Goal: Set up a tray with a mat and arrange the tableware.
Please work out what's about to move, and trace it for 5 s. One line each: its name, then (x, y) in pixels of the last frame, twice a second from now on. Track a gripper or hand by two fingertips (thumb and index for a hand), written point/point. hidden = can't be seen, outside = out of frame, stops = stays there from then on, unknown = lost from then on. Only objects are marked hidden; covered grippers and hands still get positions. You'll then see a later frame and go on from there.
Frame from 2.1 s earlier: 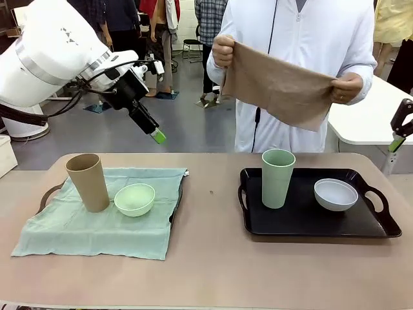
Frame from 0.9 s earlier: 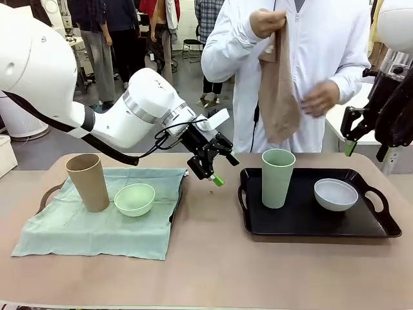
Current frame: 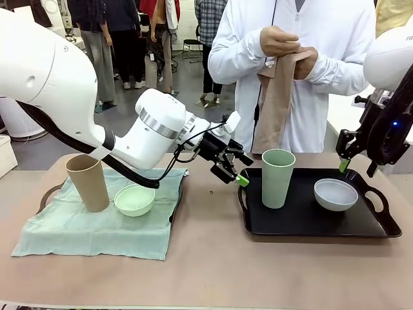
tall green cup: (277, 178) (277, 178) (277, 178) (282, 178) (283, 178) (283, 178) (284, 178) (284, 176) (287, 167) (294, 142) (296, 138)
light grey bowl: (336, 194) (336, 194) (336, 194) (336, 194) (336, 194) (336, 194) (335, 194) (333, 189) (332, 180) (369, 141) (379, 134)
tan cloth mat: (274, 100) (279, 101) (272, 108) (276, 109) (280, 105) (279, 99) (267, 92) (269, 93) (276, 105) (291, 90) (305, 136)
hand on the left: (297, 39)/(300, 45) (280, 54)/(281, 59) (288, 49)/(294, 52) (291, 53)/(296, 59) (291, 53)/(293, 59) (284, 45)/(287, 53) (251, 32)/(251, 38) (249, 28)/(245, 36) (301, 38)/(297, 47) (258, 50)/(254, 57) (245, 126)/(243, 133)
hand on the right: (296, 50)/(294, 57) (294, 52)/(295, 60) (292, 48)/(288, 57) (293, 53)/(296, 61) (295, 53)/(297, 61) (297, 55)/(299, 61) (325, 59)/(325, 65) (330, 69)/(335, 72) (294, 53)/(292, 60) (337, 31)/(336, 39) (376, 117)/(376, 124)
robot's left gripper: (247, 184)/(252, 165) (251, 187)/(256, 168) (258, 188)/(260, 169) (270, 194)/(273, 174) (275, 200)/(278, 181) (280, 198)/(282, 182) (283, 193)/(283, 189) (283, 192)/(283, 191) (284, 190)/(286, 175) (286, 168)/(291, 148) (288, 165)/(293, 144)
robot's right gripper: (368, 176)/(342, 171) (372, 184)/(347, 180) (370, 189)/(346, 187) (364, 192)/(341, 191) (362, 194)/(339, 193) (351, 194)/(348, 194) (351, 196)/(346, 196) (349, 194)/(347, 194) (349, 184)/(347, 184) (388, 139)/(386, 139) (399, 138)/(397, 137)

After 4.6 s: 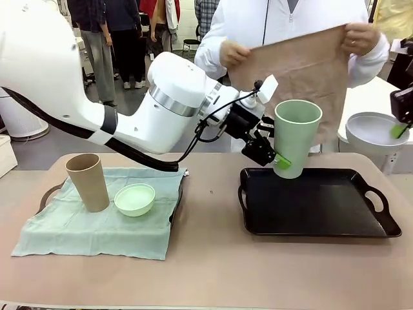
tall green cup: (296, 138) (296, 138) (296, 138) (297, 138) (297, 138) (297, 138) (297, 138) (294, 145) (291, 152) (288, 159) (288, 170)
light grey bowl: (377, 133) (379, 135) (379, 135) (379, 135) (379, 135) (379, 135) (379, 135) (376, 143) (372, 151) (368, 160) (360, 176)
tan cloth mat: (294, 87) (308, 148) (315, 177) (319, 197) (324, 218) stops
hand on the left: (250, 52)/(246, 59) (244, 144)/(242, 152) (241, 169)/(239, 179) (238, 178)/(236, 190) (236, 187)/(233, 200) outside outside outside outside outside outside
hand on the right: (346, 27)/(345, 34) (384, 139)/(383, 146) (393, 168)/(395, 176) (395, 176)/(400, 184) (398, 183)/(405, 193) (348, 114)/(352, 119) (324, 107)/(324, 113) (321, 122)/(322, 128) (318, 136)/(321, 142) (316, 150)/(319, 157) (317, 151)/(321, 157)
robot's left gripper: (288, 165)/(293, 145) (288, 166)/(293, 145) (288, 166)/(293, 145) (288, 166)/(293, 145) (288, 166)/(293, 145) (288, 166)/(293, 145) (288, 166)/(293, 145) (288, 166)/(293, 145) (288, 166)/(293, 145) (282, 183)/(285, 164) (284, 189)/(287, 170)
robot's right gripper: (397, 137)/(395, 137) (399, 138)/(397, 138) (399, 138)/(397, 138) (399, 138)/(397, 138) (399, 138)/(397, 138) (399, 138)/(397, 138) (399, 138)/(397, 138) (399, 138)/(397, 138) (399, 138)/(397, 138) (386, 161)/(385, 161) (380, 172)/(378, 172)

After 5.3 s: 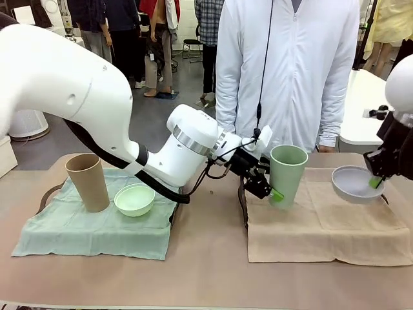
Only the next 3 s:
tall green cup: (286, 176) (286, 185) stops
light grey bowl: (357, 184) (351, 195) (351, 196) stops
robot's left gripper: (282, 197)/(285, 179) (280, 206)/(284, 188) (281, 207)/(285, 187) (276, 207)/(280, 187) (263, 201)/(260, 186) (243, 187)/(228, 176) (216, 182)/(195, 168)
robot's right gripper: (376, 185)/(374, 185) (368, 197)/(366, 197) (369, 201)/(359, 200) (382, 190)/(354, 189) (402, 182)/(372, 179) outside outside

